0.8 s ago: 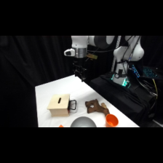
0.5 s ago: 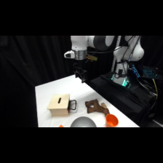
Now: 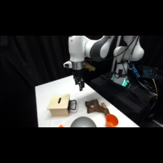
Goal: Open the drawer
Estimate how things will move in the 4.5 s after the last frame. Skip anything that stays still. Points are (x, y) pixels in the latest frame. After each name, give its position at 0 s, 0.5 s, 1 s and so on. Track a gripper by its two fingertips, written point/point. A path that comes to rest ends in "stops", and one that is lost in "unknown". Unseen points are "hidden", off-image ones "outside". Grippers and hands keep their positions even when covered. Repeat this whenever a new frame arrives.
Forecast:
wooden drawer with red front and black handle: (64, 105) (64, 105) (64, 105) (64, 105) (64, 105) (64, 105) (69, 105) (73, 104) (77, 104) (80, 103)
black robot gripper: (76, 85)/(81, 91) (78, 97)/(79, 98) (76, 99)/(77, 100) (74, 101)/(75, 102) (72, 103)/(73, 104) (73, 106)/(74, 107) (79, 106)/(80, 107) (81, 101)/(83, 104) (83, 95)/(87, 100) (85, 90)/(89, 97)

